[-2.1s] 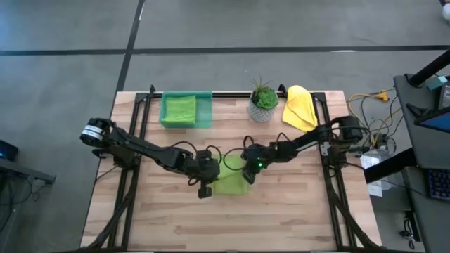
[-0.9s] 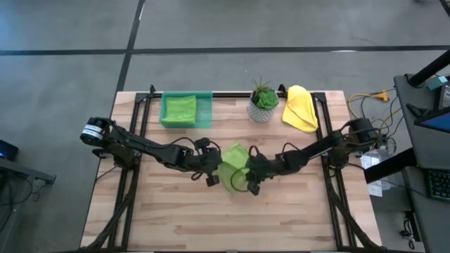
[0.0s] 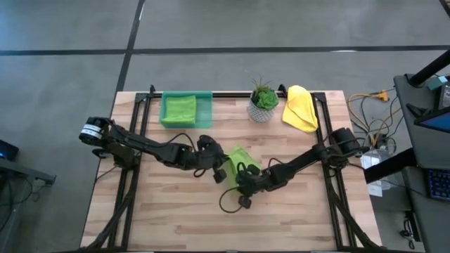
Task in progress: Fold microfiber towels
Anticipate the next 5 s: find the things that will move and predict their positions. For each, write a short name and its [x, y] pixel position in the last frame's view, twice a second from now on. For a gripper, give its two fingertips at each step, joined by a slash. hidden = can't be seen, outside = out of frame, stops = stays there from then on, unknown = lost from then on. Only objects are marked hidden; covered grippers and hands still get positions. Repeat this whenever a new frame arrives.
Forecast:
green microfiber towel: [240, 167] [243, 167] [244, 166] [246, 165] [247, 163] [246, 160] [247, 175] [248, 187] [247, 189] [246, 191] [244, 191]
robot's left gripper: [229, 156]/[229, 156] [235, 155]/[235, 155] [238, 152]/[238, 152] [244, 149]/[244, 149] [247, 146]/[247, 146] [245, 142]/[245, 142] [241, 153]/[241, 153] [232, 183]/[232, 183] [228, 185]/[228, 185] [230, 186]/[230, 186] [231, 181]/[231, 181]
robot's right gripper: [236, 189]/[237, 188] [248, 187]/[249, 186] [261, 179]/[261, 177] [263, 182]/[263, 180] [264, 185]/[264, 183] [264, 185]/[264, 183] [264, 186]/[265, 184] [268, 193]/[268, 191] [262, 194]/[262, 192] [257, 182]/[258, 181] [260, 193]/[260, 191]

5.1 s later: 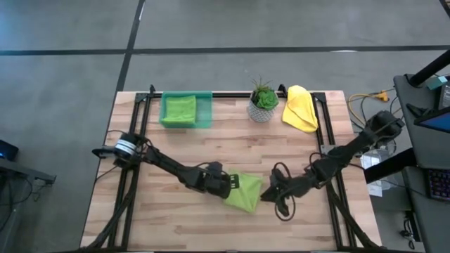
robot's left gripper: [231, 180]/[231, 180] [229, 171]/[234, 173] [222, 159]/[225, 165] [224, 174]/[223, 178] [225, 180]/[226, 182] [228, 193]/[229, 194] stops
robot's right gripper: [260, 198]/[260, 196] [261, 205]/[261, 202] [257, 204]/[257, 201] [239, 204]/[240, 201] [234, 216]/[235, 214] [241, 210]/[243, 207] [234, 226]/[236, 215] [232, 222]/[234, 214] [233, 215]/[235, 209] [235, 212]/[236, 212] [238, 208]/[238, 208]

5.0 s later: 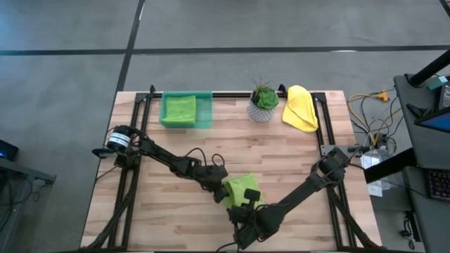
green microfiber towel: [243, 193] [244, 193] [244, 193] [245, 191] [245, 191] [244, 191] [243, 191] [240, 186] [235, 175] [234, 170] [236, 170]
robot's left gripper: [228, 193]/[229, 195] [228, 194]/[228, 197] [230, 196]/[230, 196] [238, 192]/[238, 192] [242, 183]/[240, 193] [243, 184]/[240, 197] [240, 184]/[240, 190] [225, 180]/[225, 180] [224, 161]/[224, 161] [225, 164]/[225, 169] [234, 171]/[234, 180]
robot's right gripper: [238, 208]/[238, 208] [241, 198]/[241, 198] [250, 188]/[250, 188] [259, 185]/[259, 185] [259, 190]/[259, 190] [258, 191]/[258, 191] [258, 190]/[258, 190] [255, 178]/[255, 178] [253, 160]/[253, 160] [251, 165]/[251, 165] [251, 161]/[251, 161]

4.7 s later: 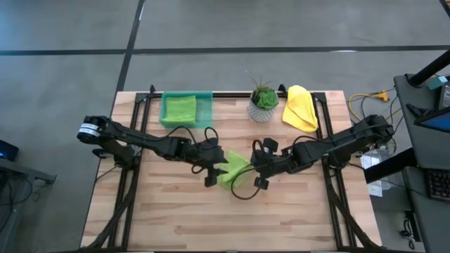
green microfiber towel: [234, 170] [237, 169] [238, 169] [236, 169] [232, 154] [233, 125] [233, 148] [233, 172] [233, 181] [233, 177] [233, 173]
robot's left gripper: [228, 163]/[228, 171] [233, 173]/[233, 182] [230, 170]/[233, 178] [230, 171]/[230, 172] [221, 142]/[221, 142] [223, 123]/[223, 123] [228, 198]/[228, 198] [229, 206]/[229, 206] [224, 190]/[224, 190] [224, 175]/[224, 175] [225, 163]/[225, 163]
robot's right gripper: [251, 164]/[251, 164] [250, 159]/[250, 159] [250, 157]/[250, 157] [251, 155]/[251, 155] [248, 135]/[248, 135] [254, 126]/[254, 126] [257, 187]/[257, 187] [254, 204]/[254, 204] [251, 183]/[251, 183] [249, 170]/[249, 170] [250, 163]/[250, 163]

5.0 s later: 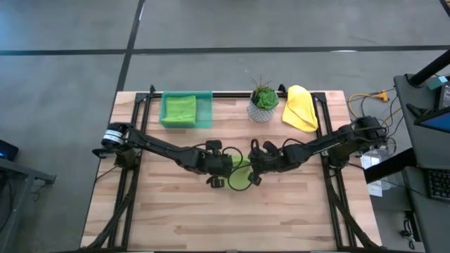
green microfiber towel: [233, 173] [231, 167] [229, 164] [229, 164] [229, 164] [227, 163] [225, 163] [227, 163] [228, 164] [229, 164] [232, 164]
robot's left gripper: [225, 163]/[225, 163] [224, 155]/[224, 155] [214, 141]/[215, 147] [222, 160]/[222, 165] [220, 157]/[221, 162] [215, 156]/[217, 161] [202, 162]/[204, 167] [211, 169]/[213, 174] [213, 170]/[215, 174] [215, 174]/[216, 178] [215, 177]/[217, 181]
robot's right gripper: [250, 163]/[250, 163] [249, 157]/[249, 156] [243, 156]/[246, 151] [239, 179]/[240, 170] [239, 176]/[240, 167] [234, 162]/[237, 155] [234, 177]/[235, 168] [236, 180]/[236, 170] [243, 180]/[241, 171] [242, 176]/[241, 167] [244, 170]/[244, 169]

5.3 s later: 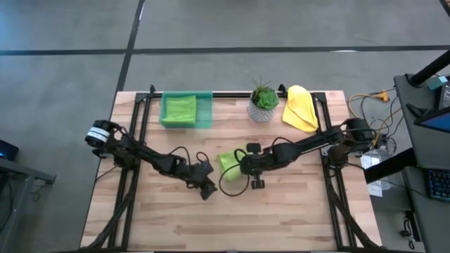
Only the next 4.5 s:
green microfiber towel: [234, 164] [230, 173] [228, 173] [227, 172] [225, 171] [224, 171] [224, 173] [223, 173] [219, 183] [209, 157]
robot's left gripper: [215, 185]/[217, 189] [232, 178]/[234, 184] [229, 169]/[231, 179] [226, 168]/[230, 179] [226, 163]/[231, 173] [223, 161]/[227, 171] [222, 163]/[226, 173] [223, 175]/[223, 175] [214, 184]/[214, 184] [203, 156]/[203, 156]
robot's right gripper: [246, 169]/[246, 168] [239, 175]/[239, 175] [233, 174]/[233, 174] [232, 171]/[232, 171] [235, 165]/[236, 165] [235, 168]/[235, 168] [236, 172]/[236, 172] [236, 172]/[236, 172] [242, 168]/[242, 163] [266, 173]/[266, 167]

